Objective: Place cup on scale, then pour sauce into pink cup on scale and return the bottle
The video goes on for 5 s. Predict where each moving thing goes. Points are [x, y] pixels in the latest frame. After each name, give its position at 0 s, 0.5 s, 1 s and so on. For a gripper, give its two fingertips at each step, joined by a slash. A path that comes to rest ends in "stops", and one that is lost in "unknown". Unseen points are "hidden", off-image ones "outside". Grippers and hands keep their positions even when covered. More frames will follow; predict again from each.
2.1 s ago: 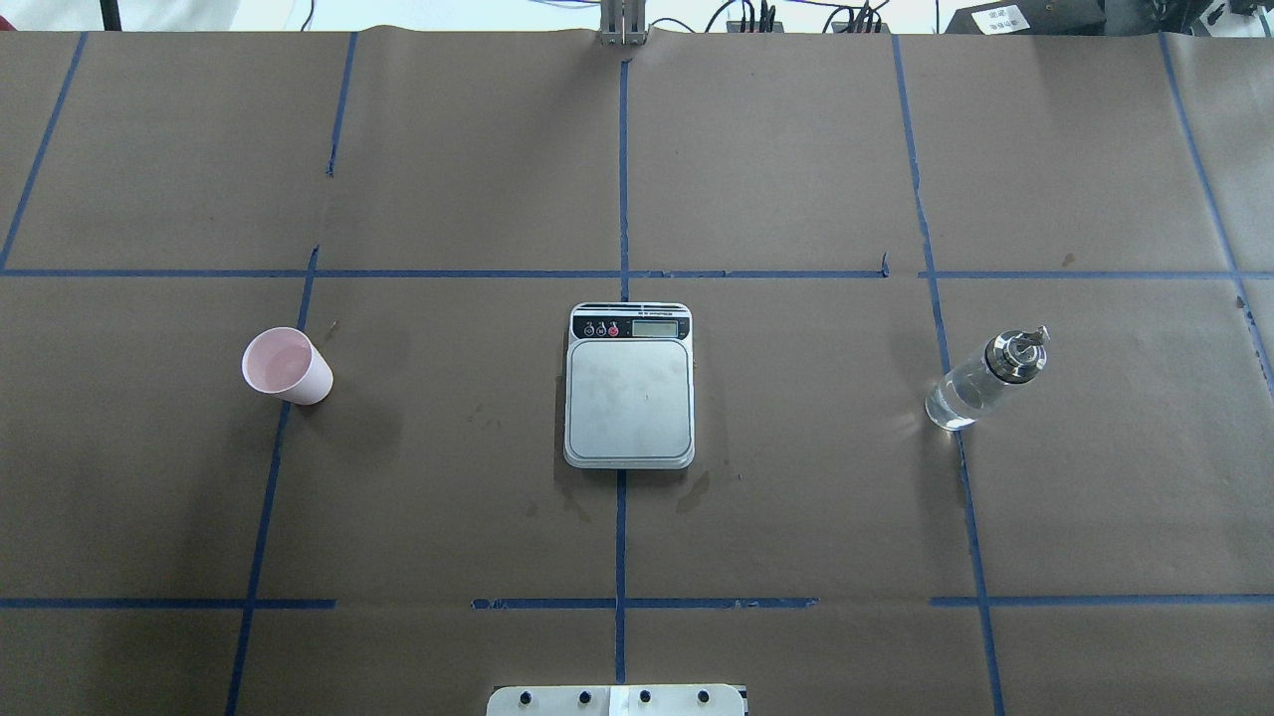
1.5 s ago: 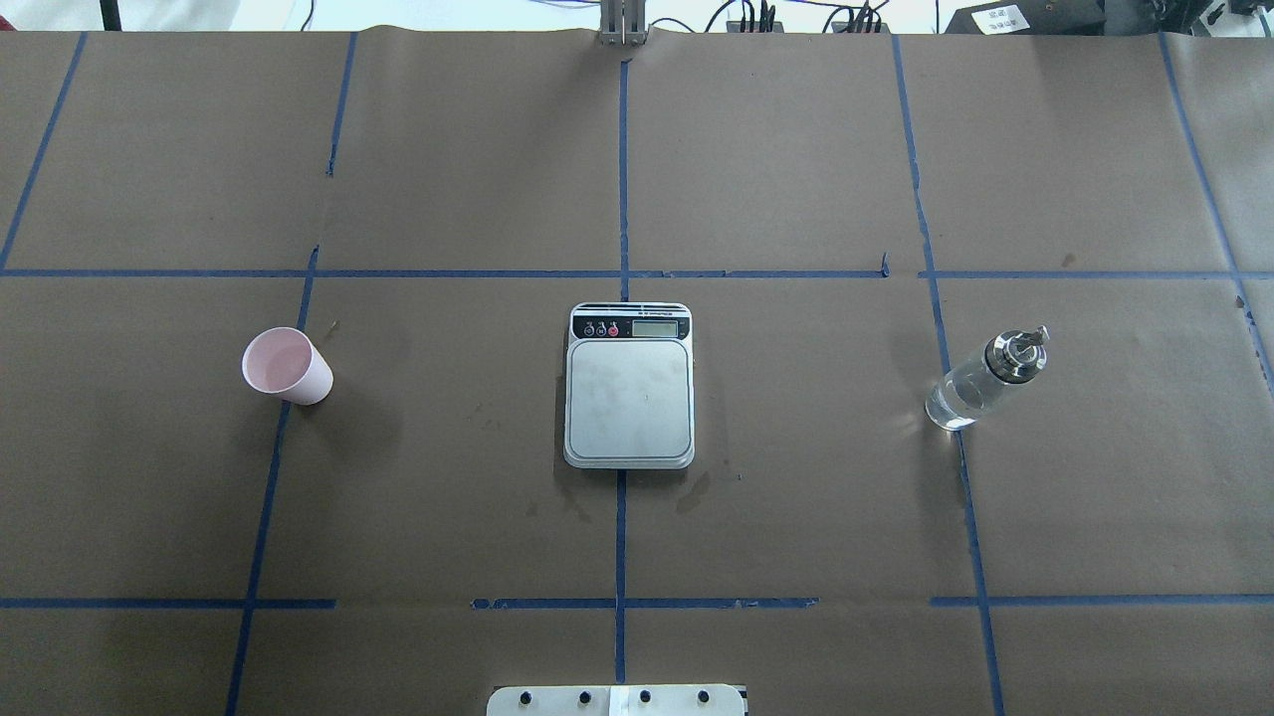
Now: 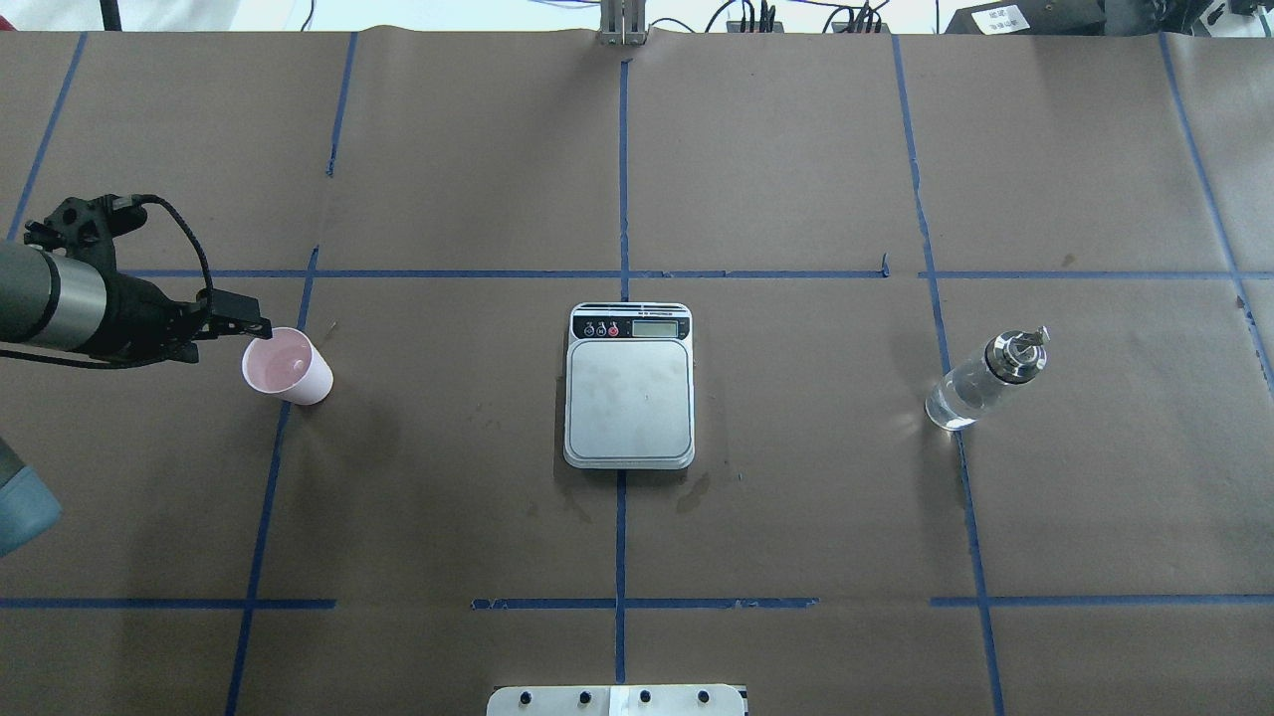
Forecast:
pink cup: [287, 366] [287, 366] [289, 355] [291, 342] [338, 319] [477, 295] [620, 344] [632, 362] [635, 384] stops
robot's left gripper: [199, 350]/[266, 329] [208, 375]/[276, 356] [224, 384]/[282, 368] [258, 372]/[263, 371] [291, 310]/[293, 309] [448, 310]/[451, 309] [587, 354]/[589, 353] [597, 378]/[599, 376] [602, 396]/[605, 395] [572, 406]/[626, 384] [555, 379]/[638, 348]

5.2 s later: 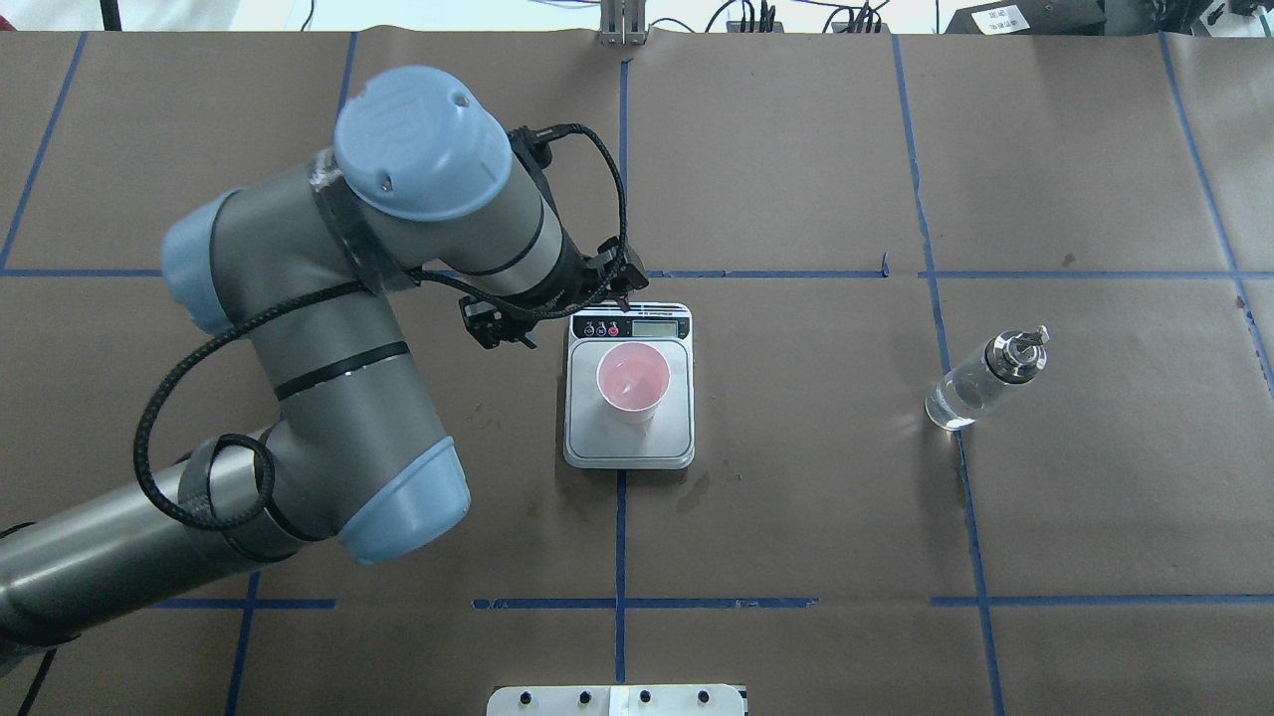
robot's left gripper: [534, 335]/[618, 303] [413, 227]/[503, 198] [210, 102]/[314, 100] outside/[76, 85] outside outside outside outside stops
robot's right gripper: outside [1090, 351]/[1189, 365] [993, 411]/[1089, 425] [995, 413]/[1087, 432] [982, 412]/[1069, 430] [950, 408]/[1034, 425] [940, 405]/[1022, 420] [937, 404]/[1019, 418] [944, 396]/[1025, 410] [934, 381]/[1015, 395] [939, 373]/[1019, 387]

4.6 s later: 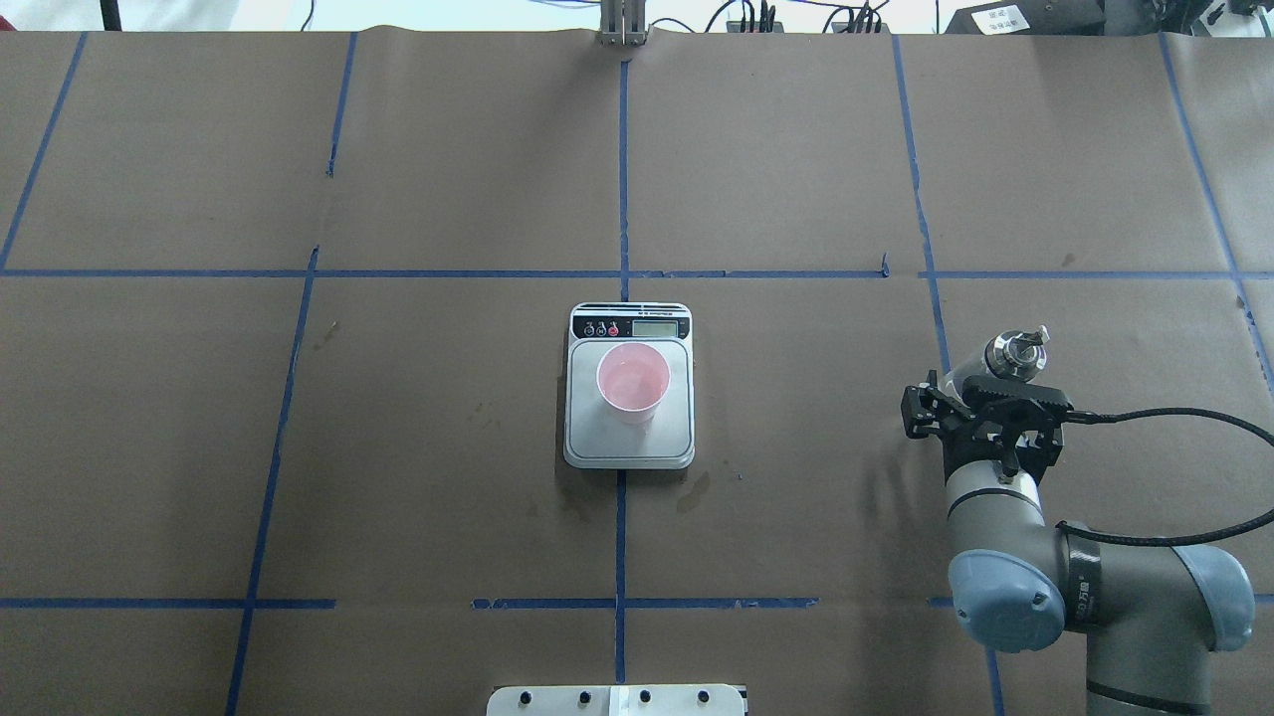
clear glass bottle with metal spout: [985, 380] [986, 376] [988, 352] [940, 299] [892, 245] [862, 245] [836, 261] [811, 274] [790, 279] [771, 281] [773, 278]
robot's right gripper: [935, 378]/[1015, 392] [942, 371]/[1018, 384] [956, 345]/[1015, 353] [926, 310]/[990, 311] [862, 262]/[927, 250] [830, 246]/[891, 215] [810, 277]/[856, 233] [808, 289]/[844, 242] [792, 291]/[819, 246] [772, 288]/[787, 244] [779, 283]/[783, 242]

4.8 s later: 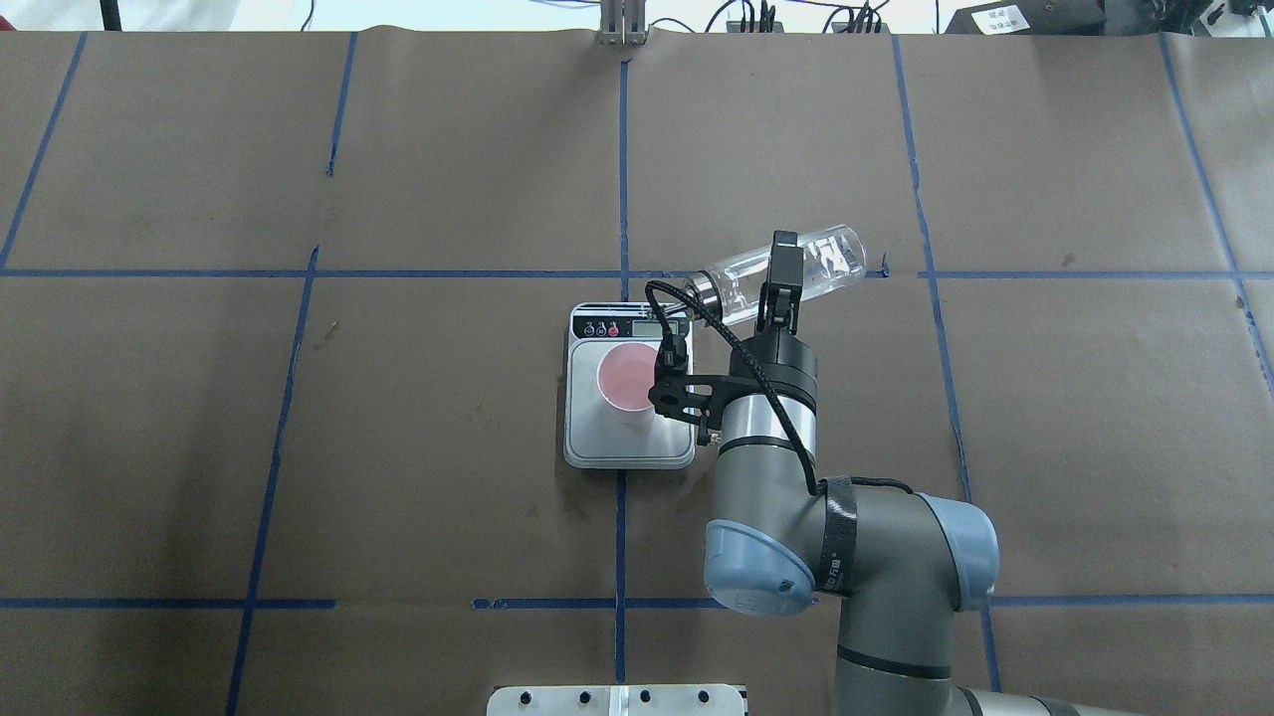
clear glass bottle with metal spout: [772, 276] [774, 280] [774, 277] [776, 273] [775, 272] [766, 280] [756, 289] [745, 298] [798, 255] [872, 284] [908, 305]
robot's right gripper: [777, 283]/[784, 240] [781, 284]/[780, 245] [785, 281]/[777, 245] [791, 270]/[774, 237] [788, 270]/[775, 236] [788, 283]/[787, 247] [768, 296]/[787, 260] [737, 300]/[778, 265] [783, 266]/[835, 232] [841, 298]/[894, 265] [865, 334]/[911, 300]

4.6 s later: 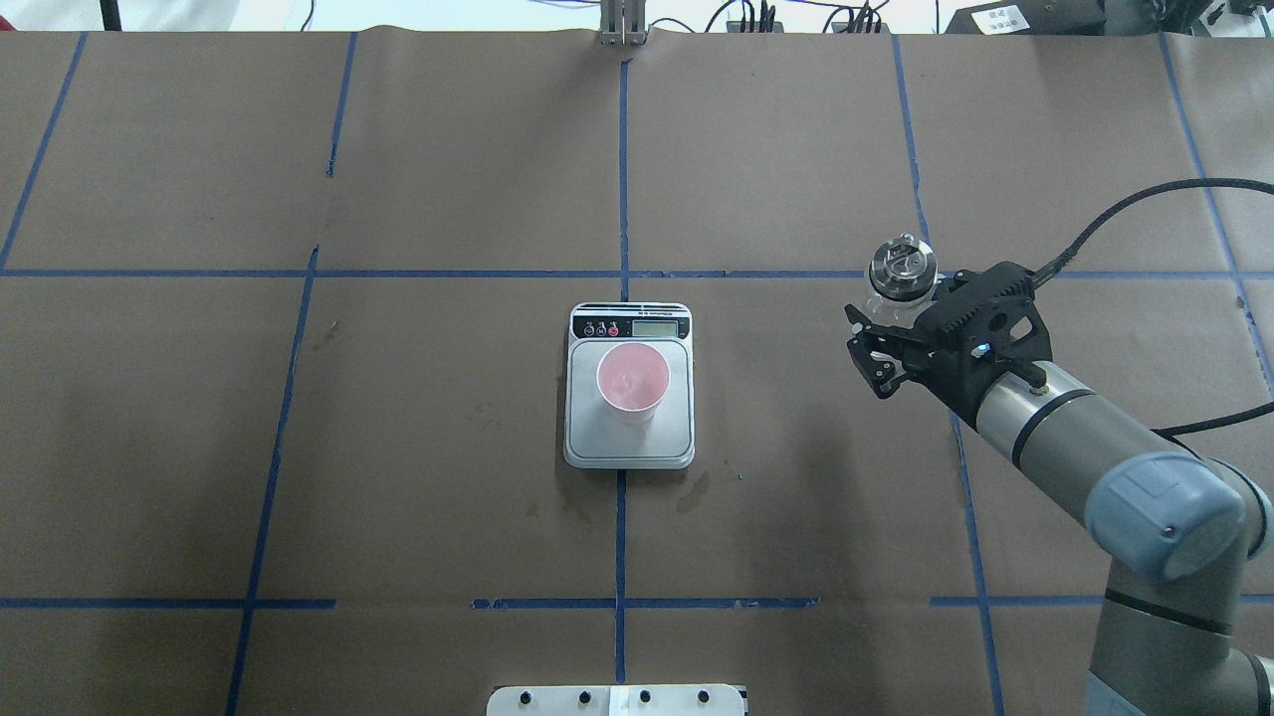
clear glass bottle with metal spout: [894, 296] [913, 308] [933, 320] [952, 325] [964, 327] [975, 328] stops
robot's right gripper: [851, 312]/[902, 279] [871, 338]/[916, 304] [887, 340]/[930, 307] [908, 338]/[949, 306] [915, 337]/[955, 306] [932, 339]/[971, 309] stops

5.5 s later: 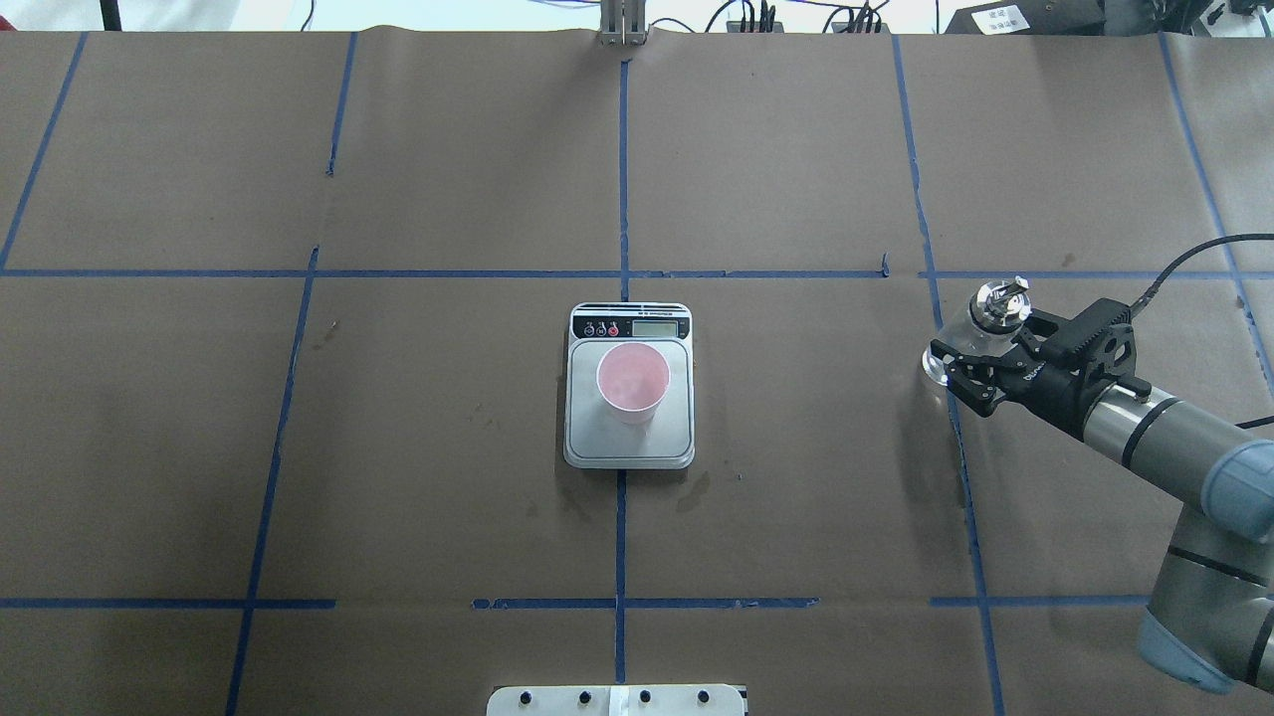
robot's right gripper: [933, 345]/[973, 317] [930, 347]/[969, 319] [925, 349]/[970, 318] [929, 356]/[984, 318] [936, 365]/[991, 327] [949, 372]/[1006, 336] [986, 403]/[1043, 365] [1031, 442]/[1086, 399] [1076, 446]/[1132, 404] [1134, 435]/[1195, 403] [1179, 390]/[1252, 379]

